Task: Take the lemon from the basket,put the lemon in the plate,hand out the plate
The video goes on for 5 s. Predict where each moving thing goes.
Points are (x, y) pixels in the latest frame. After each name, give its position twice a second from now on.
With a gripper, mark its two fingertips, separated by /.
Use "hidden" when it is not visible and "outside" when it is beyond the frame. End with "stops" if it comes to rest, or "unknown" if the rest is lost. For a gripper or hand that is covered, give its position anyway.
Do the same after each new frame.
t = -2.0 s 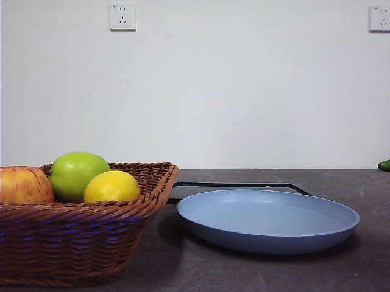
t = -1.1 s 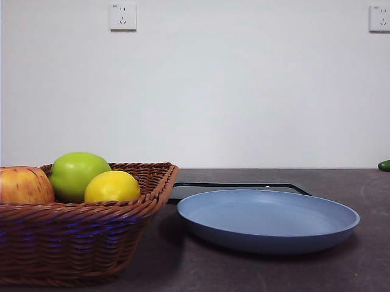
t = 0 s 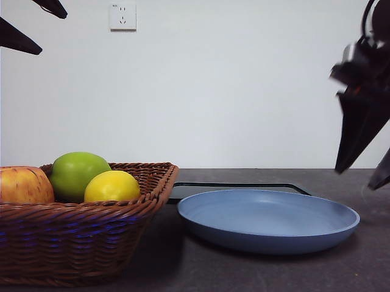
yellow lemon: (112, 192) (112, 192) (112, 192) (112, 192) (114, 192) (115, 181) (112, 152) (212, 87) (258, 130) (257, 148) (248, 141)
blue plate: (268, 221) (268, 221) (274, 223) (294, 184) (304, 168) (305, 169) (305, 169) (294, 163) (282, 167) (276, 166) (263, 151)
left gripper: (41, 52)/(66, 16) (41, 52)/(66, 16) (40, 53)/(65, 18) (43, 93)/(78, 65) (74, 158)/(117, 141) (89, 181)/(134, 176) (87, 147)/(135, 149) (184, 94)/(239, 76) (226, 127)/(285, 109) (199, 58)/(248, 38) outside
right gripper: (338, 172)/(370, 187) (328, 205)/(359, 218) (341, 217)/(348, 219) (365, 175)/(372, 179) (379, 159)/(387, 164) (381, 160)/(389, 165) (381, 160)/(389, 165) (369, 157)/(377, 161) (356, 156)/(363, 160) (346, 155)/(352, 159) (319, 146)/(324, 148)

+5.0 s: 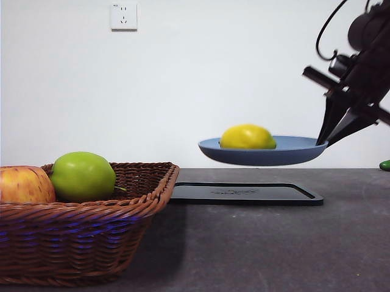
yellow lemon: (248, 140) (240, 176) stops
blue plate: (263, 150) (256, 184) stops
left gripper: outside outside outside (74, 21)/(104, 0) (34, 42)/(15, 0) (20, 42)/(0, 0) outside outside outside outside outside
right gripper: (317, 145)/(322, 148) (305, 179)/(310, 182) (307, 130)/(324, 138) (302, 42)/(347, 4) (323, 80)/(334, 74) (326, 83)/(332, 83) (326, 83)/(331, 82) (326, 83)/(331, 82) (326, 83)/(331, 82) outside outside

